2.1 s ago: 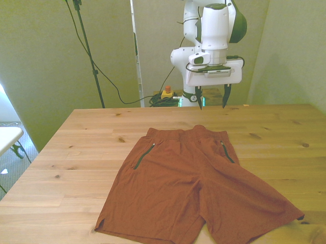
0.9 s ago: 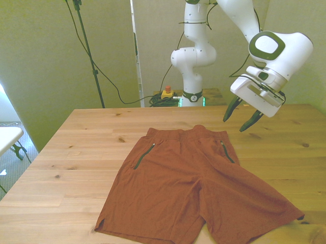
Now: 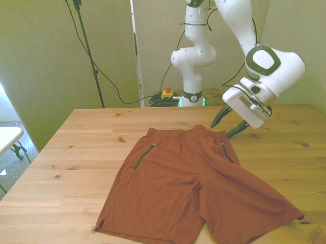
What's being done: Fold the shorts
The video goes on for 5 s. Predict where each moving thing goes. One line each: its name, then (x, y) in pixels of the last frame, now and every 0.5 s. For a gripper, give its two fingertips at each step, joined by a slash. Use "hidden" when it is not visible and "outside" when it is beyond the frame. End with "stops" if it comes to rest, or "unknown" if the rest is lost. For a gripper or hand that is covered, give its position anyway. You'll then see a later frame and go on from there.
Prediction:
rust-orange shorts: (192, 191) (192, 191) (192, 191) (192, 191) (193, 189) (195, 184) (184, 180) (176, 183) (172, 181) stops
gripper: (213, 126)/(226, 136) (212, 128)/(224, 137) (216, 132)/(222, 137) (218, 135)/(219, 135) (222, 117)/(223, 118) (205, 101)/(205, 101) (170, 102)/(170, 102) (147, 130)/(147, 130) (137, 126)/(145, 129) (198, 126)/(215, 131) (226, 133)/(237, 141)

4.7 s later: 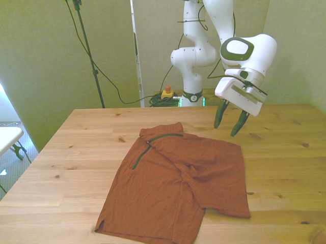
rust-orange shorts: (172, 181) (172, 181) (172, 181) (172, 181) (172, 181) (173, 182) (173, 182) (173, 182) (173, 182) (164, 185) (155, 188)
gripper: (215, 126)/(231, 133) (226, 138)/(236, 145) (237, 134)/(247, 141) (226, 134)/(237, 141) (213, 143)/(226, 151) (227, 148)/(239, 156) (229, 150)/(240, 156) (228, 154)/(233, 157) (231, 156)/(231, 156) (204, 144)/(204, 144) (141, 156)/(141, 156)

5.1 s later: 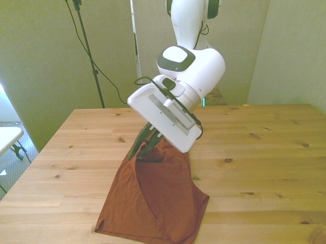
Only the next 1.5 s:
gripper: (131, 158)/(131, 158) (99, 167)/(99, 167) (86, 170)/(93, 175) (117, 154)/(134, 164)

